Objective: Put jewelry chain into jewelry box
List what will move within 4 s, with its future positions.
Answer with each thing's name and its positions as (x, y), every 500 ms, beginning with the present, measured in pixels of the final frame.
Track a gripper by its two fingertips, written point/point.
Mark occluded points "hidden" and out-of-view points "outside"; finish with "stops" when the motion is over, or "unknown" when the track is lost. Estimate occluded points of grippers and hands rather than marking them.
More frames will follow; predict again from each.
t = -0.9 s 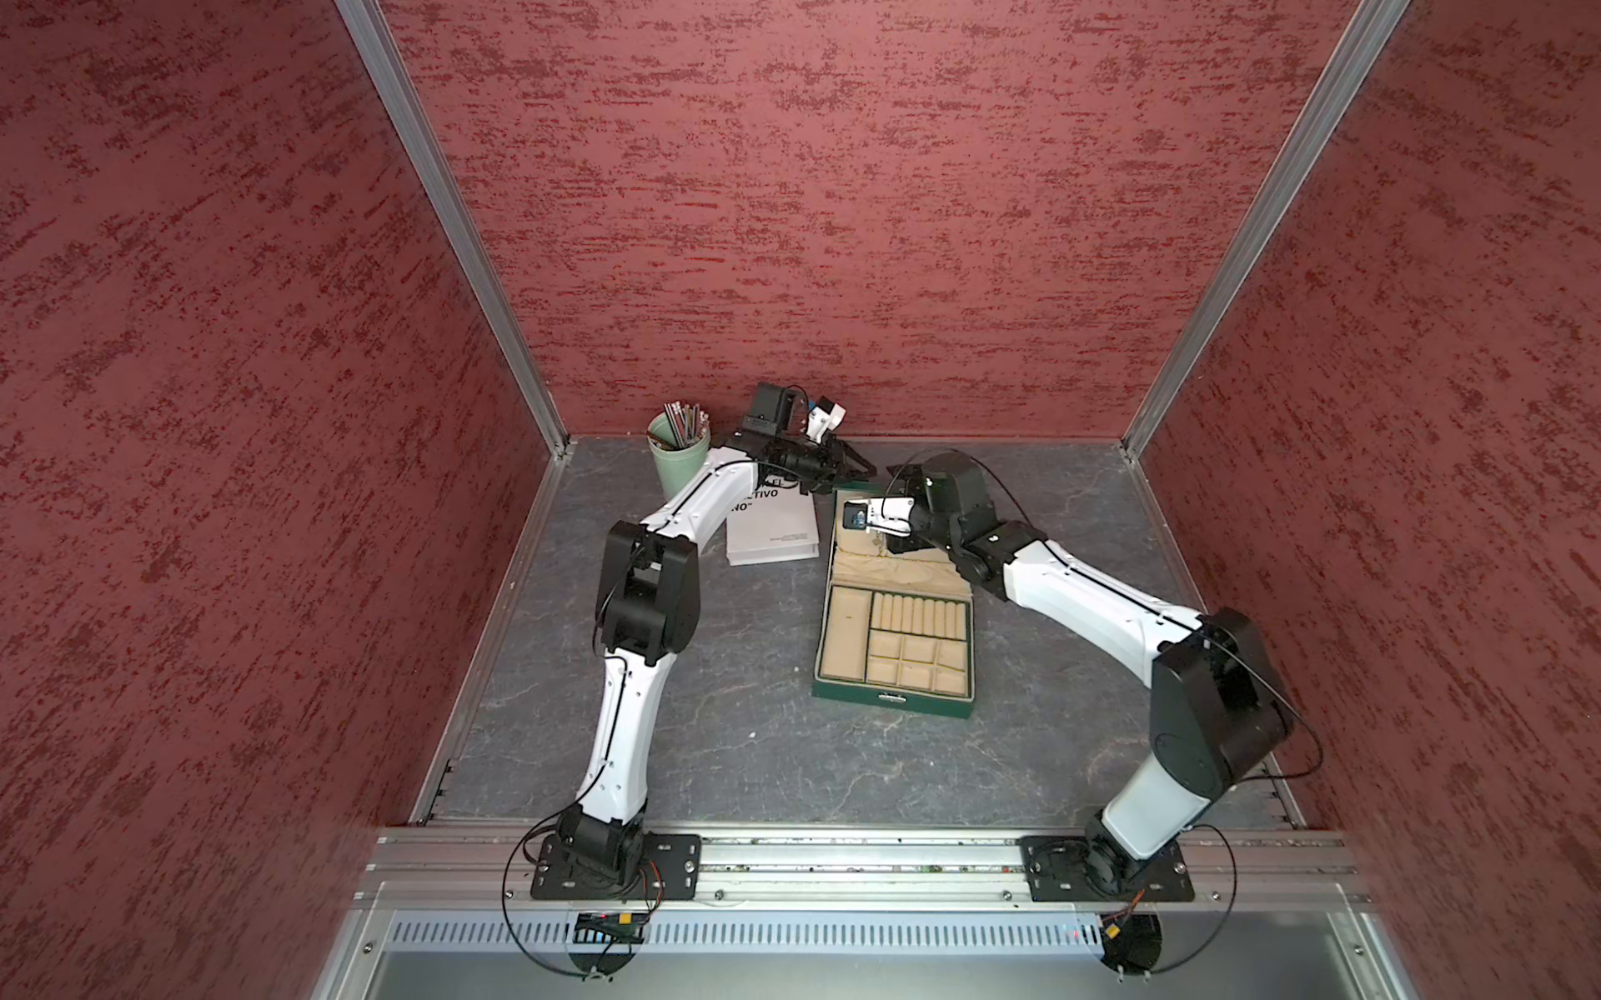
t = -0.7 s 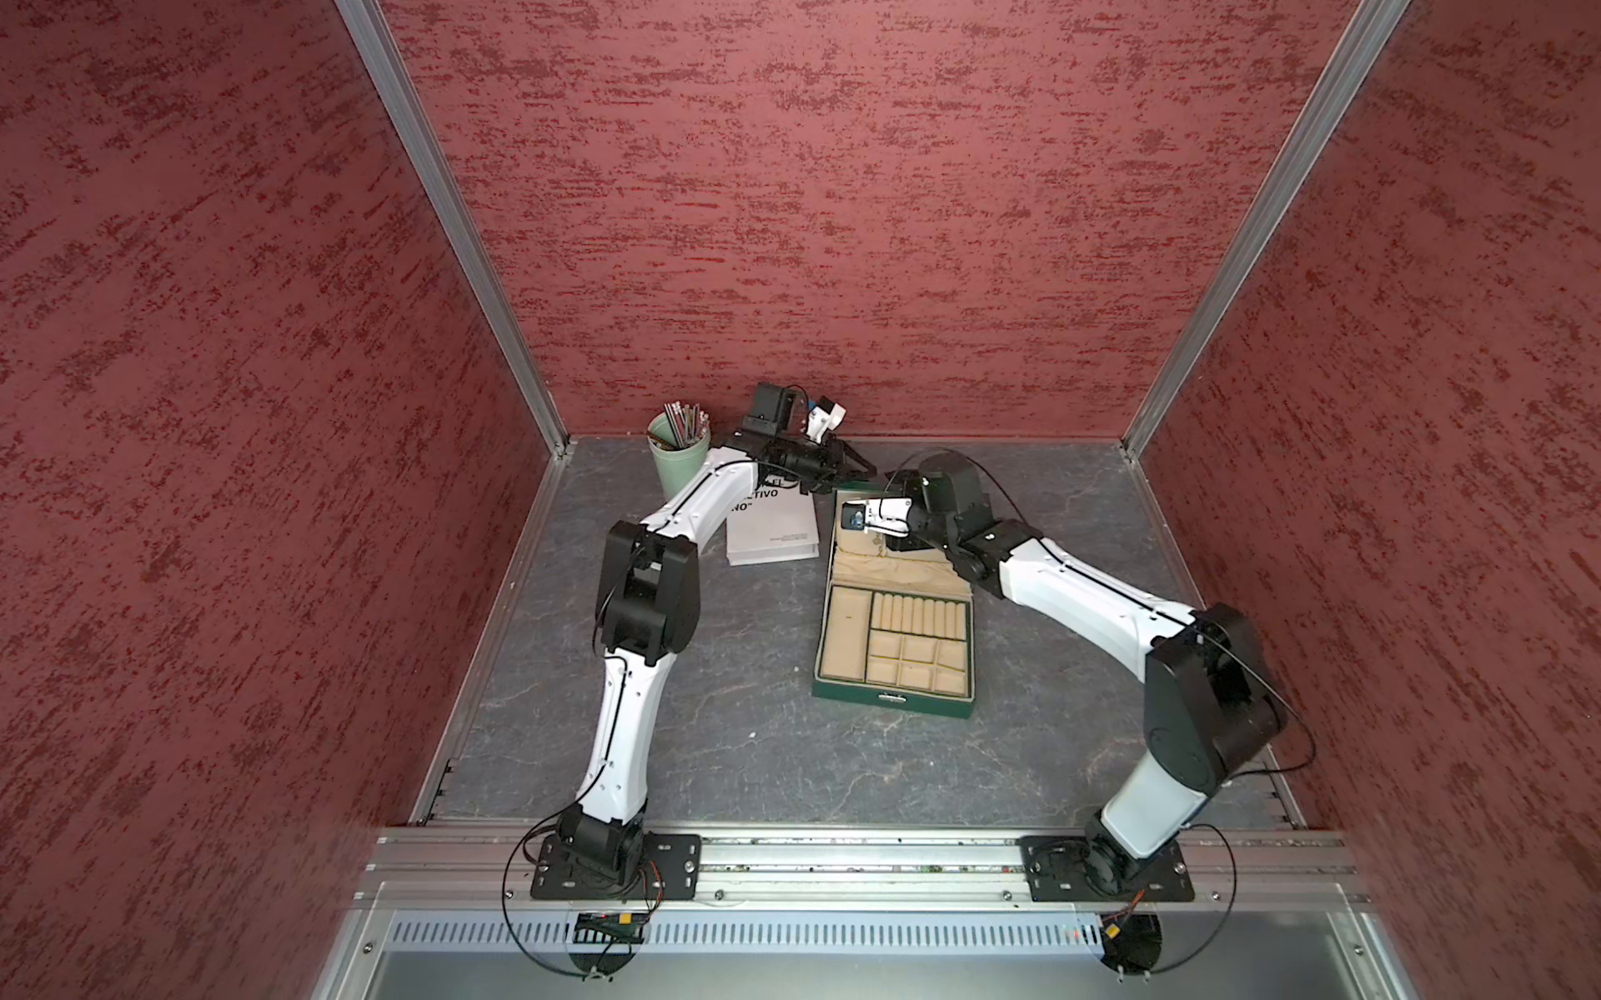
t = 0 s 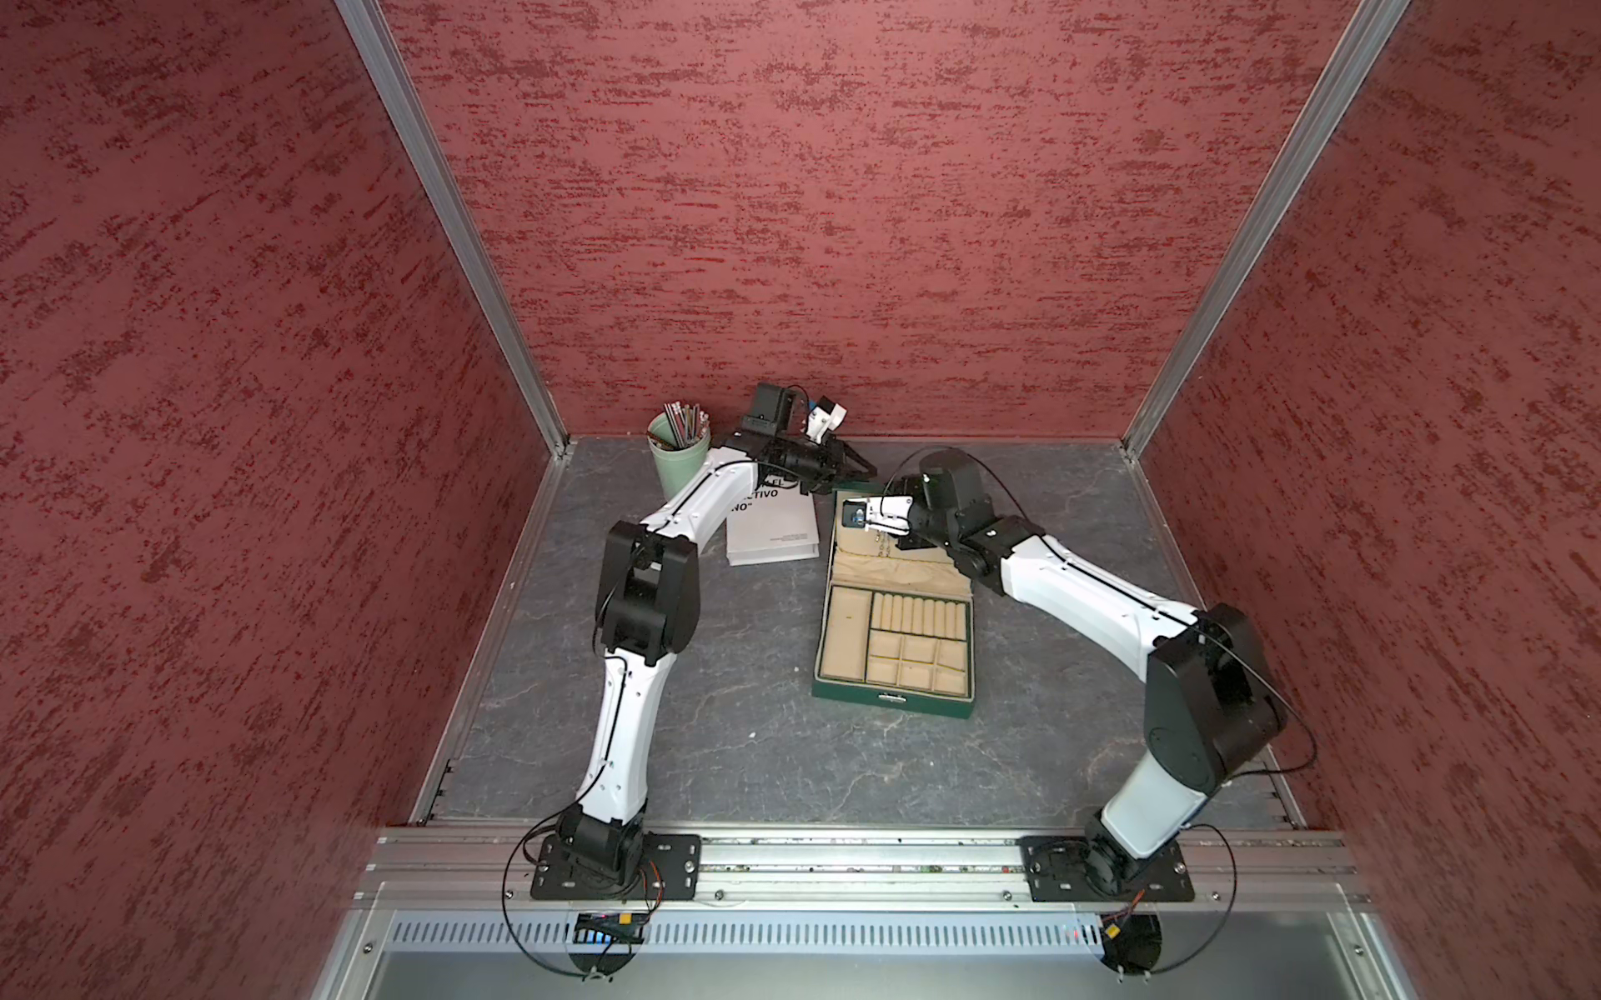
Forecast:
robot's left gripper: (869, 479)/(876, 474) (869, 479)/(876, 474) (859, 481)/(872, 472) (812, 480)/(833, 471) (784, 541)/(823, 542) (681, 558)/(746, 551) (618, 547)/(680, 543) (629, 560)/(686, 558) (627, 558)/(685, 555)
robot's right gripper: (888, 505)/(890, 485) (888, 498)/(889, 486) (883, 509)/(898, 457) (902, 464)/(951, 423) (969, 525)/(1030, 526) (1021, 540)/(1091, 555) (1032, 568)/(1099, 575) (1028, 559)/(1091, 565) (1032, 554)/(1092, 561)

